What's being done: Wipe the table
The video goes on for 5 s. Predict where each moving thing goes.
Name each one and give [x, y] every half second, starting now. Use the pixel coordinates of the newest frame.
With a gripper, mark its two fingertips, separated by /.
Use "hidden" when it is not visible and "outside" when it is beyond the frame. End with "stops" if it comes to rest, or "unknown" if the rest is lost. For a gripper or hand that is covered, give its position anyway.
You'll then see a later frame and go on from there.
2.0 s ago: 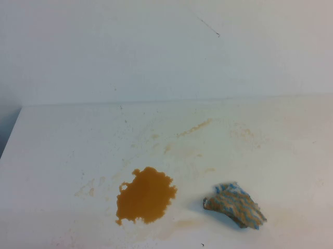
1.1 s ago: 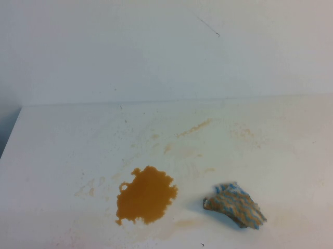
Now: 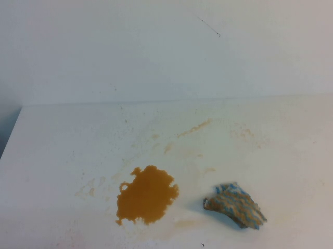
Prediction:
blue wavy-striped cloth: [236, 205] [236, 205] [236, 205] [236, 205] [236, 205] [236, 206] [202, 202] [125, 204] [136, 195] [162, 165] [174, 145]
black robot gripper: outside outside outside [296, 203]/[290, 193] [216, 201]/[208, 194] [215, 216]/[207, 207] [184, 204]/[178, 196] [116, 206]/[109, 197] [125, 196]/[120, 189] [153, 165]/[149, 158] [163, 154]/[159, 144]

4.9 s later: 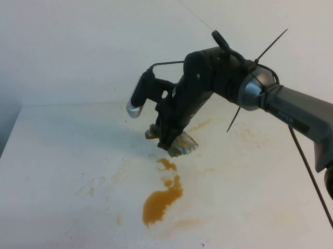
blue wavy-striped cloth: [174, 140] [177, 165] [146, 200] [123, 198] [162, 211] [199, 174] [222, 171] [242, 176] [246, 177] stops
black robot gripper: [163, 149]/[159, 139] [163, 177]/[161, 165] [132, 214]/[130, 202] [108, 197]/[102, 189] [146, 208]/[138, 201] [194, 163]/[187, 156] [227, 147]/[218, 136] [256, 138]/[245, 123] [304, 113]/[279, 80] [329, 107]/[308, 69] outside

